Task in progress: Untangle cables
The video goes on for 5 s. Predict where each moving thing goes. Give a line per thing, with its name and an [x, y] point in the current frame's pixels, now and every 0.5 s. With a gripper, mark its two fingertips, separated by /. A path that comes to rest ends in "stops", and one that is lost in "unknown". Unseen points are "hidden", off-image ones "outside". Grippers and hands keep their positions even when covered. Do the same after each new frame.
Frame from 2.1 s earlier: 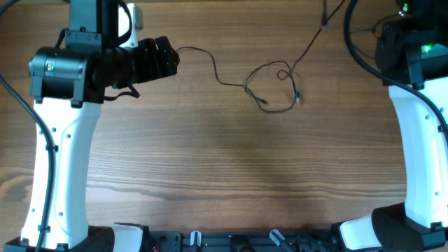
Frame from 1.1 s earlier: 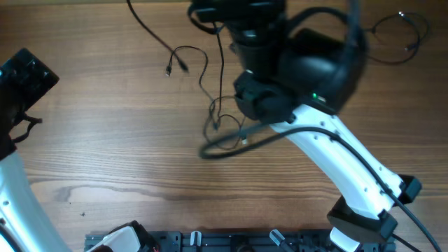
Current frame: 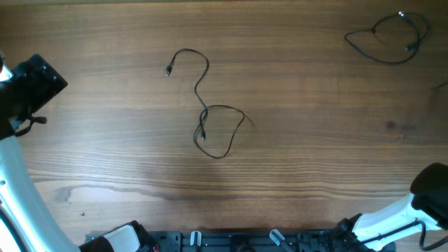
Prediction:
thin black cable: [207, 107] [207, 107] [207, 107] [207, 107] [207, 107] [207, 107] [209, 109] [209, 109] [196, 104] hidden hidden
thicker black USB cable: [442, 85] [441, 87] [439, 89] [437, 92] [430, 97] stops
robot's left gripper: [20, 103]/[55, 75] [27, 112]/[65, 85] [32, 114]/[66, 88] [44, 112]/[75, 88] [45, 113]/[76, 88] [44, 110]/[75, 86] [45, 112]/[76, 87] [48, 111]/[77, 88] [48, 109]/[77, 87] [48, 107]/[75, 85] [51, 106]/[74, 88]
robot's right gripper: outside outside outside outside outside [205, 70]/[235, 88] [213, 103]/[222, 114] [240, 118]/[259, 134] [217, 128]/[217, 128] outside outside

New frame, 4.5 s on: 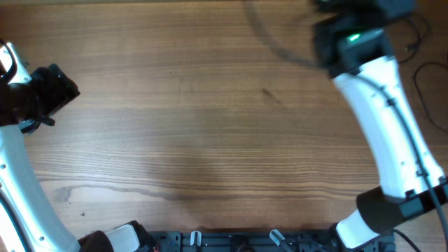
thin black cable: hidden hidden [433, 81] [435, 96] [435, 119] [437, 126] [437, 126] [437, 126] [437, 127] [437, 129] [438, 133]
coiled black cable: [390, 39] [390, 39] [390, 39] [390, 39] [390, 39] [390, 39] [393, 39] [404, 40] [414, 39] [424, 38] [430, 35]
robot's left gripper: [48, 107]/[75, 85] [51, 106]/[74, 88] [52, 109]/[76, 91] [53, 110]/[76, 92] [55, 111]/[78, 93] [56, 111]/[79, 93] [59, 113]/[81, 95] [75, 99]/[99, 84] [84, 95]/[108, 81] [83, 94]/[104, 82] [84, 89]/[106, 77]
robot's right gripper: outside outside outside outside outside [333, 43]/[334, 43] [363, 51]/[363, 51] [410, 47]/[410, 47] [341, 35]/[341, 35] [420, 41]/[420, 41] [401, 36]/[402, 36]

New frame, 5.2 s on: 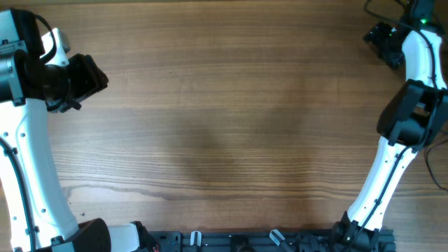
thin black cable: [439, 137] [439, 137] [439, 137] [439, 137] [439, 137] [439, 137] [439, 137] [439, 142] [438, 152] [436, 186] [435, 199]
robot's right gripper: [369, 40]/[387, 58] [416, 63]/[431, 92] [438, 59]/outside [412, 82]/[443, 96] [413, 87]/[439, 104] [433, 74]/outside [425, 86]/[443, 105] [430, 96]/[430, 96] outside outside outside

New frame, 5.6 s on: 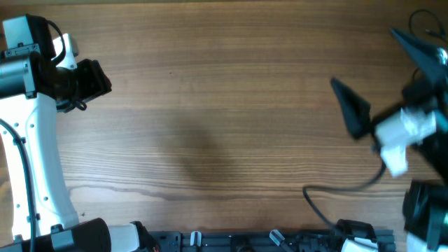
robot's left gripper: [87, 94]/[109, 83] [87, 94]/[109, 83] [79, 95]/[116, 78] [79, 95]/[116, 78] [96, 45]/[138, 47] [122, 128]/[159, 131] [110, 135]/[148, 133] stops
robot's right gripper: [333, 82]/[390, 37] [308, 123]/[347, 102] [334, 136]/[366, 147] [341, 142]/[372, 156] [341, 142]/[372, 156] [341, 142]/[373, 157] [341, 142]/[373, 157] [341, 142]/[373, 157] [341, 142]/[373, 157] [341, 142]/[373, 157] [347, 122]/[379, 131]

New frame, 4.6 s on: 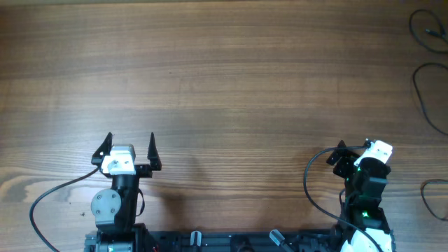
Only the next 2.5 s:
robot's right gripper: [341, 142]/[373, 157] [344, 123]/[374, 132] [316, 132]/[357, 124] [319, 130]/[358, 126] stops

